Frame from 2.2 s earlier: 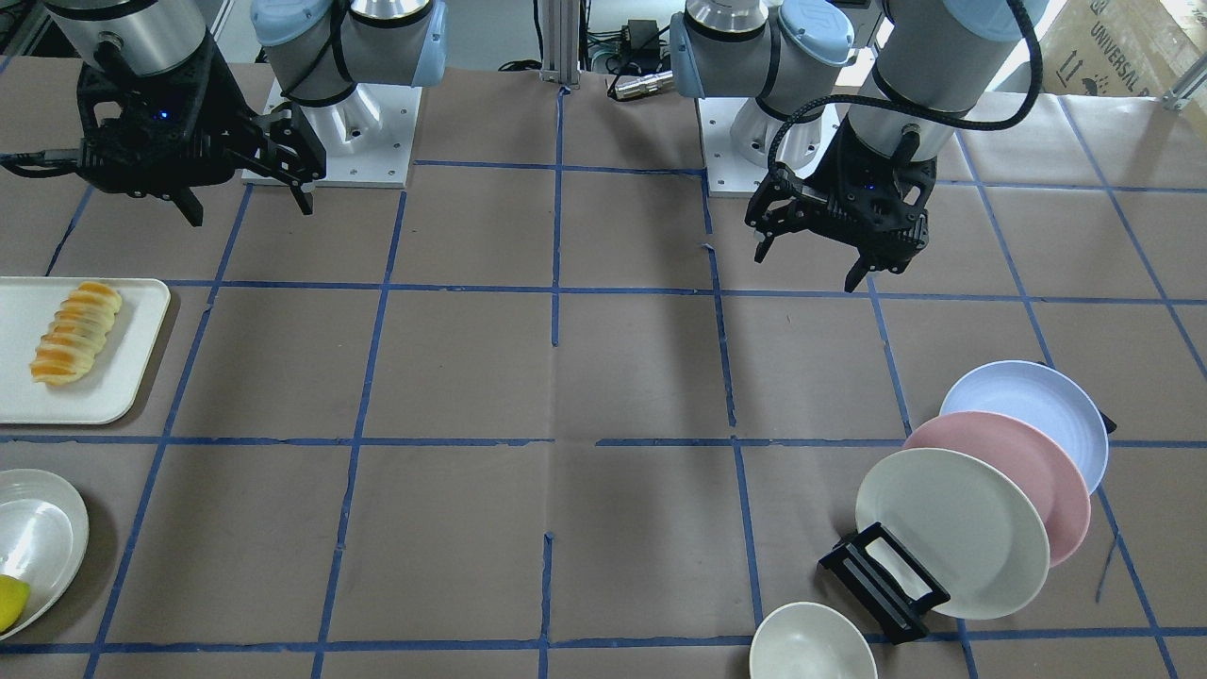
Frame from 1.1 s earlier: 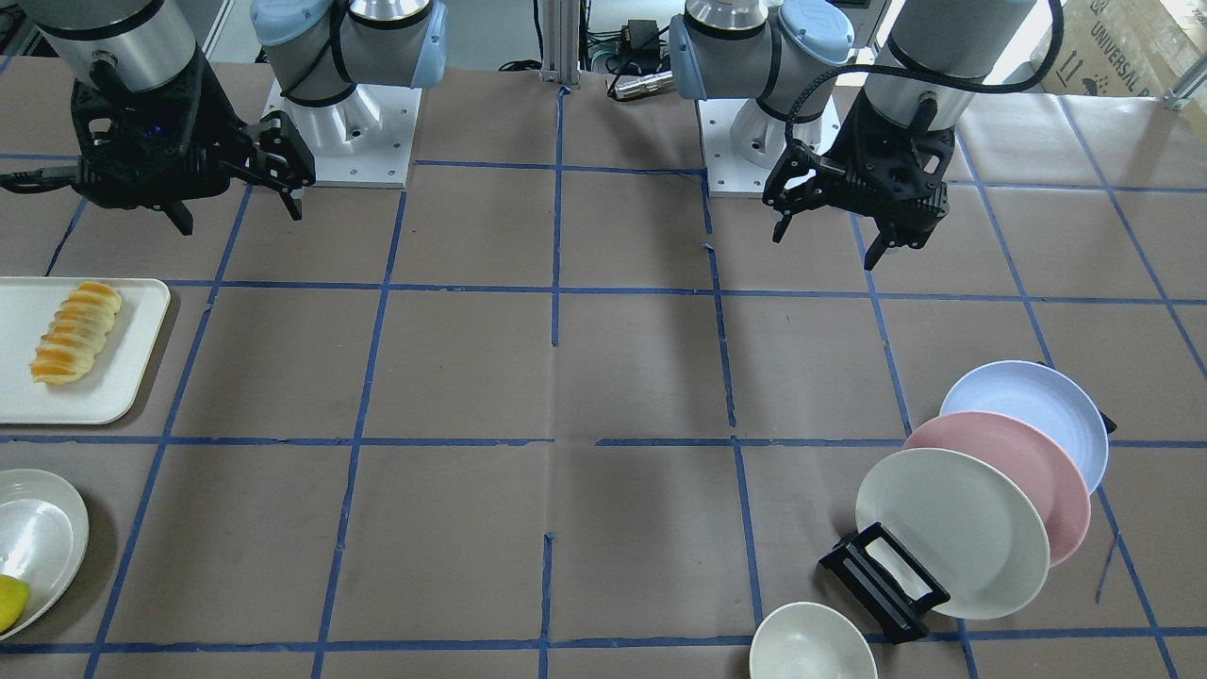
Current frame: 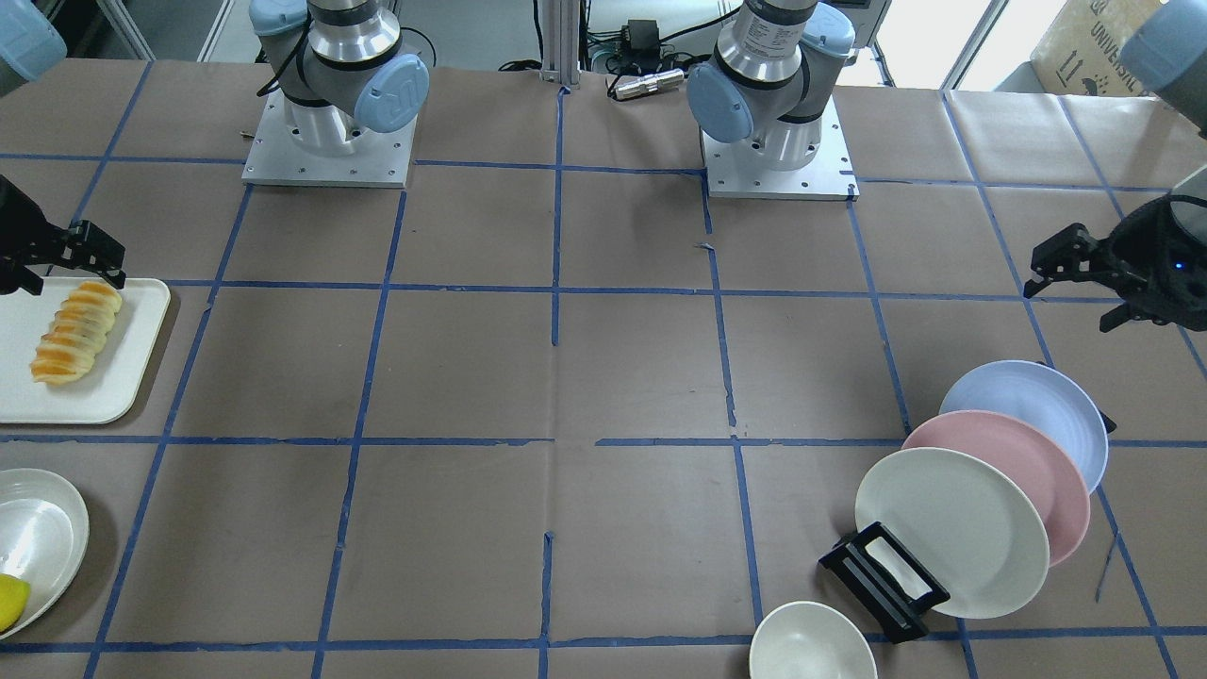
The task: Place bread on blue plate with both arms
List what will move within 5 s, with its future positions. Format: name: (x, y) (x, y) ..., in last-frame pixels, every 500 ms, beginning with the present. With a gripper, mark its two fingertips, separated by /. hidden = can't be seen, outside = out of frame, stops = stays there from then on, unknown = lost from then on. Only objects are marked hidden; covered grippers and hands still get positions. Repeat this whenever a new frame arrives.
bread roll: (75, 332) (75, 332) (75, 332) (75, 332) (73, 330) (39, 308) (30, 272) (57, 218) (161, 188) (239, 170) (260, 165)
blue plate: (1024, 432) (1024, 432) (1024, 432) (1024, 432) (1024, 432) (1023, 431) (1026, 426) (1036, 416) (1034, 355) (969, 316) (852, 327)
robot's left gripper: (1096, 326)/(1026, 295) (1142, 409)/(1078, 376) (1107, 460)/(1050, 425) (1106, 474)/(1049, 438) (1110, 486)/(1054, 449) (1090, 489)/(1043, 457) (1086, 483)/(1079, 479) (1104, 472)/(1101, 470) (1112, 412)/(1109, 409) (1065, 347)/(1062, 344) (922, 380)/(918, 378)
robot's right gripper: (119, 285)/(44, 290) (91, 316)/(27, 314) (90, 334)/(29, 332) (95, 339)/(40, 337) (77, 345)/(66, 345) (37, 332)/(28, 332) outside (38, 220)/(25, 222) (170, 199)/(158, 200) (255, 174)/(246, 174) (263, 170)/(254, 169)

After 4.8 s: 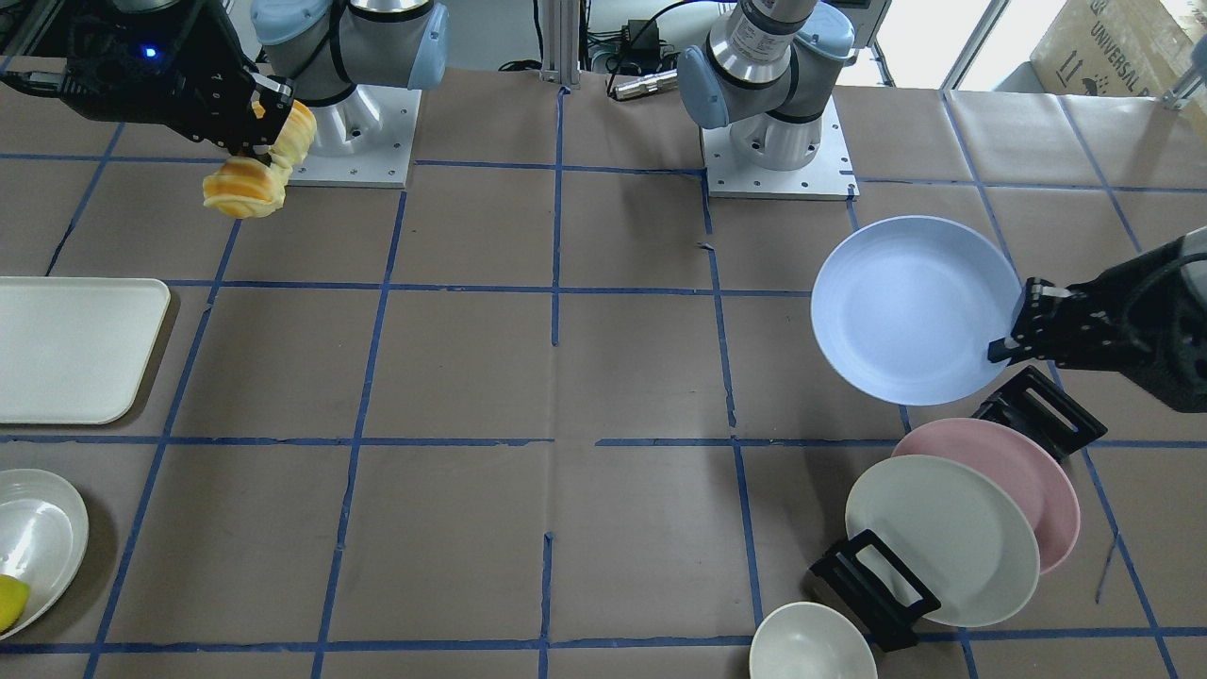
bread roll: (260, 162) (260, 168) (259, 174) (262, 186) (270, 206) (298, 226) (331, 246) (437, 321) (513, 373) (533, 384) (553, 396)
blue plate: (917, 309) (785, 345) (654, 380) (577, 395) (558, 388) stops
robot's left gripper: (994, 357)/(991, 354) (851, 400)/(847, 399) (725, 417)/(721, 416) (636, 379)/(632, 379) (617, 355)/(611, 356) (649, 346)/(595, 355) (788, 388)/(714, 382) (875, 323)/(797, 315) (885, 270)/(806, 269) (877, 270)/(801, 276) (887, 276)/(810, 284)
robot's right gripper: (264, 170)/(254, 169) (262, 171)/(253, 171) (263, 178)/(253, 178) (266, 191)/(257, 191) (276, 212)/(267, 212) (284, 219)/(275, 219) (353, 260)/(345, 261) (461, 326)/(453, 327) (533, 357)/(526, 360) (553, 368)/(547, 371) (559, 386)/(552, 388)

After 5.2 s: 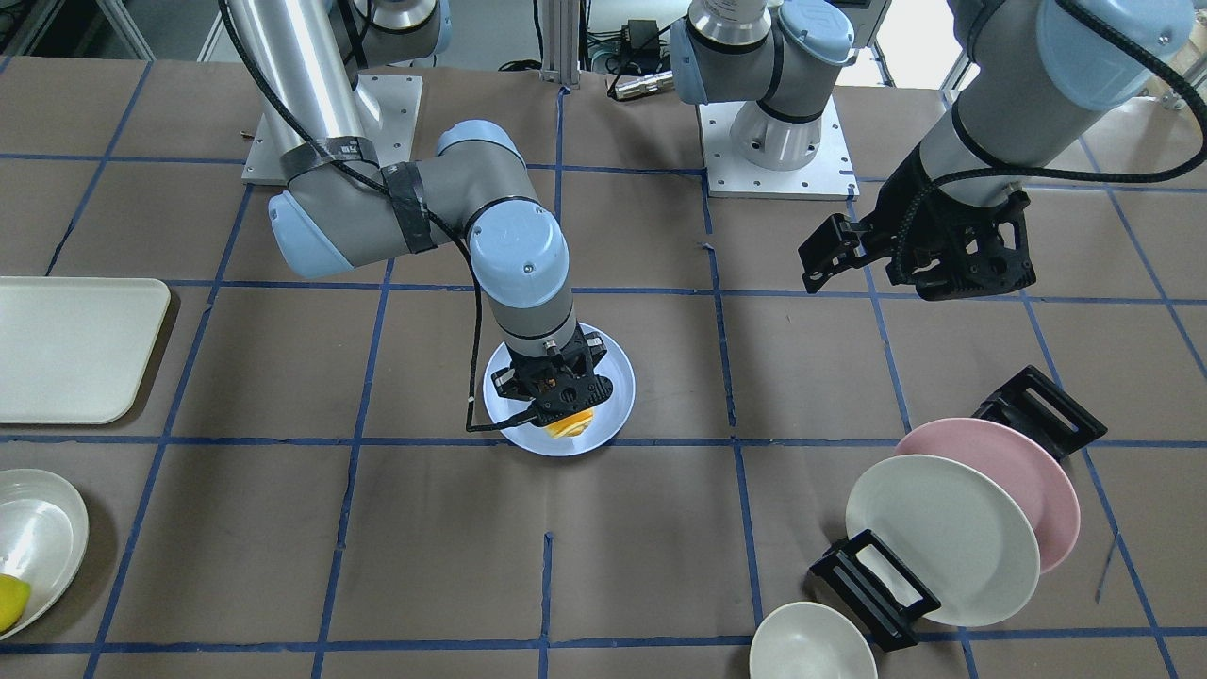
robot's left gripper: (886, 278)/(810, 286) (888, 290)/(812, 298) (893, 300)/(816, 309) (887, 300)/(811, 309) (873, 301)/(798, 312) (860, 289)/(781, 298) (833, 281)/(753, 289) stops
robot's right gripper: (564, 386)/(550, 392) (582, 374)/(527, 397) (569, 373)/(500, 399) (477, 369)/(395, 387) (366, 295)/(273, 304) (345, 219)/(250, 225) (336, 200)/(241, 205) stops

